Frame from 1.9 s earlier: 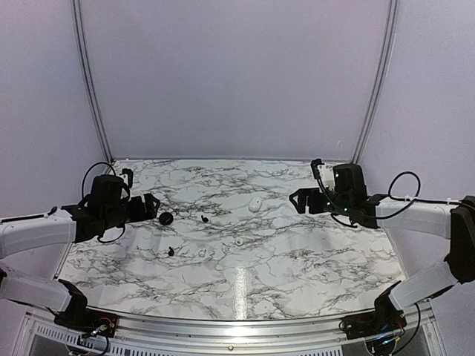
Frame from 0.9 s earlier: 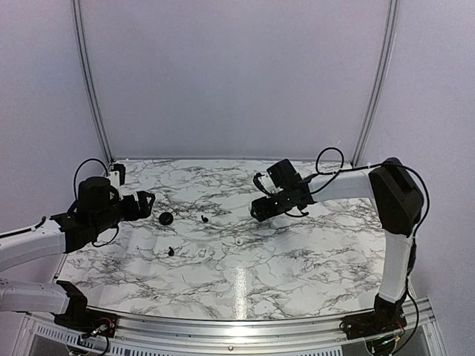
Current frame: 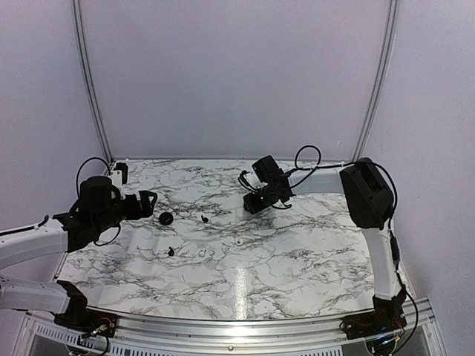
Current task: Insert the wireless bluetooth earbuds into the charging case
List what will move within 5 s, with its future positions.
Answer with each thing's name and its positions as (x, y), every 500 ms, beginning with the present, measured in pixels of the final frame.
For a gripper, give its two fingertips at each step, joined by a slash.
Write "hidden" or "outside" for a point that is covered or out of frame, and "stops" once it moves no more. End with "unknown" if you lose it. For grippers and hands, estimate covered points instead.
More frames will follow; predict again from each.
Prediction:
white charging case: hidden hidden (253, 201) (244, 236) (235, 272) hidden (235, 257) (235, 251) (236, 243) (237, 237) (240, 237)
robot's left gripper: (131, 198)/(156, 196) (134, 192)/(158, 193) (170, 205)/(186, 229) (212, 243)/(217, 281) (225, 255)/(226, 281) (229, 270)/(228, 280) (227, 263)/(227, 274) (220, 237)/(221, 248) (224, 234)/(226, 244) (228, 238)/(229, 248) (231, 236)/(232, 245)
robot's right gripper: (247, 209)/(257, 204) (250, 213)/(259, 208) (251, 209)/(256, 204) (242, 263)/(242, 257) (238, 276)/(238, 271) (236, 282)/(236, 278) (239, 269)/(238, 258) (260, 250)/(256, 227) (249, 248)/(247, 230) (246, 248)/(245, 233) (245, 251)/(243, 235)

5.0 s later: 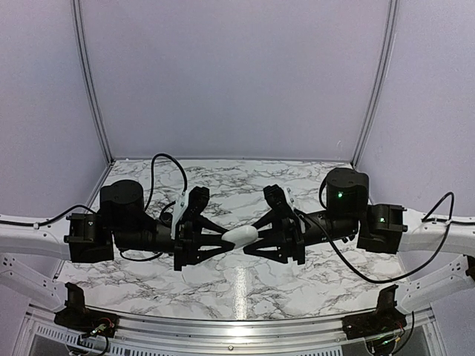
white charging case: (240, 237) (240, 237) (241, 240) (242, 243) (245, 246) (250, 249) (254, 252) (256, 254) (255, 252) stops
robot's left gripper: (231, 236)/(233, 245) (233, 237)/(234, 246) (231, 226)/(235, 250) (230, 215)/(236, 236) (236, 226)/(240, 249) (232, 218)/(237, 238) (228, 211)/(235, 231) (201, 198)/(210, 215) (237, 228)/(242, 253) (246, 232)/(251, 252) (244, 226)/(249, 242)
robot's right gripper: (245, 251)/(243, 236) (244, 249)/(243, 239) (245, 251)/(244, 241) (246, 255)/(245, 244) (245, 254)/(245, 244) (247, 253)/(246, 243) (249, 255)/(249, 244) (264, 258)/(264, 249) (258, 260)/(258, 251) stops

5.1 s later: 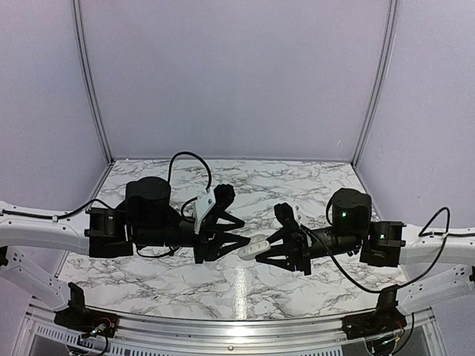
white charging case: (254, 248) (255, 245) (263, 243) (266, 241) (268, 240) (268, 240) (268, 241) (268, 243) (267, 245) (258, 262) (252, 262)
white earbud: hidden (206, 253) (206, 253) (206, 253) (206, 253) (206, 253) (206, 250) (207, 243) (208, 235) (208, 250) (228, 264)
robot's left gripper: (243, 225)/(248, 241) (233, 211)/(239, 229) (197, 212)/(206, 219) (189, 236)/(197, 239) (192, 242)/(199, 244) (193, 248)/(200, 249) (198, 249)/(204, 250) (204, 251)/(206, 251) (202, 234)/(203, 235) (203, 246)/(203, 247) (223, 265)/(223, 267)
robot's right gripper: (257, 259)/(257, 250) (258, 255)/(258, 247) (267, 253)/(268, 245) (269, 252)/(270, 244) (270, 251)/(271, 243) (271, 251)/(272, 243) (271, 252)/(272, 244) (271, 252)/(272, 244) (271, 256)/(271, 247) (261, 275)/(260, 264) (257, 272)/(256, 262)

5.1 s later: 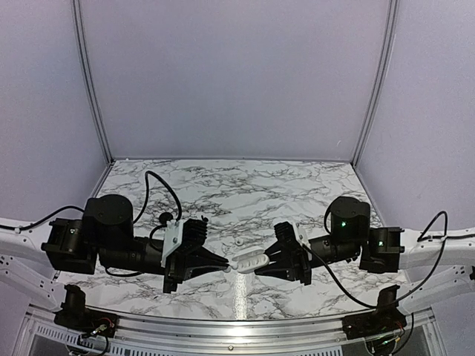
white charging case: (252, 262) (248, 263) (247, 263) (248, 263) (250, 263) (251, 262) (250, 257) (260, 239) (272, 230) (277, 231) (277, 231)
white earbud: (231, 266) (248, 259) (253, 259) (256, 260) (258, 260) (258, 259) (257, 256) (268, 239) (279, 231) (284, 231) (284, 231)
robot's left gripper: (227, 264)/(227, 266) (243, 255)/(244, 256) (249, 257)/(249, 258) (252, 259)/(252, 260) (255, 260)/(255, 262) (256, 257)/(257, 261) (245, 243)/(248, 258) (211, 215)/(218, 227) (221, 244)/(226, 251) (236, 232)/(243, 241) (238, 227)/(248, 236)
robot's right gripper: (256, 272)/(254, 262) (252, 272)/(251, 262) (251, 272)/(250, 262) (251, 273)/(251, 263) (253, 273)/(252, 263) (255, 272)/(254, 262) (254, 267)/(253, 257) (264, 249)/(265, 241) (277, 238)/(278, 232) (279, 242)/(281, 235) (279, 242)/(281, 235)

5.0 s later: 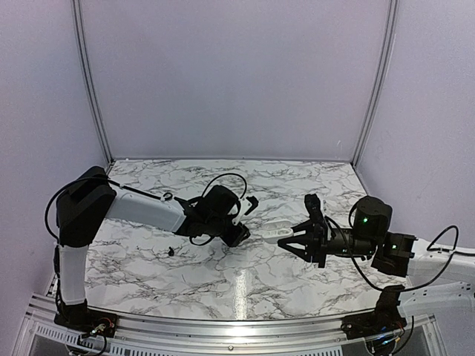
robot's left gripper: (238, 227)/(248, 236) (237, 233)/(244, 240) (235, 238)/(242, 243) (221, 252)/(225, 257) (215, 253)/(223, 260) (201, 242)/(211, 252) (203, 261)/(206, 273) (211, 265)/(212, 275) (212, 264)/(212, 274) (215, 258)/(216, 268) (215, 258)/(215, 259)

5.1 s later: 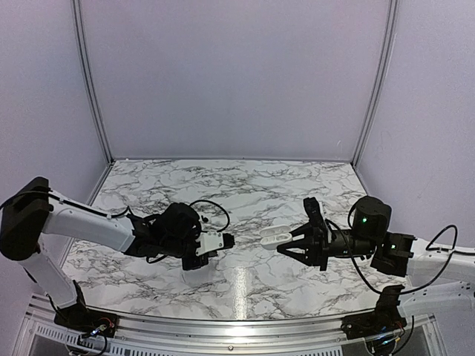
white charging case: (275, 237) (269, 246) (264, 249) (263, 250) (264, 249) (264, 247) (264, 246) (262, 248) stops
white earbud: (282, 238) (276, 246) (271, 249) (270, 249) (271, 249) (271, 247) (271, 247) (269, 249) stops
white earbud: hidden (231, 245) (249, 253) (257, 251) (258, 252) (258, 250) (257, 250) (255, 252) stops
robot's left gripper: (215, 254)/(215, 255) (223, 243)/(223, 245) (244, 257)/(244, 259) (253, 248)/(253, 250) (256, 249)/(256, 251) (253, 240)/(255, 251) (235, 231)/(239, 249) (238, 236)/(243, 265) (243, 234)/(247, 263) (255, 235)/(260, 261) (256, 236)/(261, 269)
robot's right gripper: (278, 248)/(279, 240) (271, 262)/(271, 253) (266, 258)/(267, 248) (265, 260)/(266, 251) (267, 258)/(267, 248) (268, 257)/(268, 247) (266, 257)/(267, 247) (264, 262)/(264, 252) stops

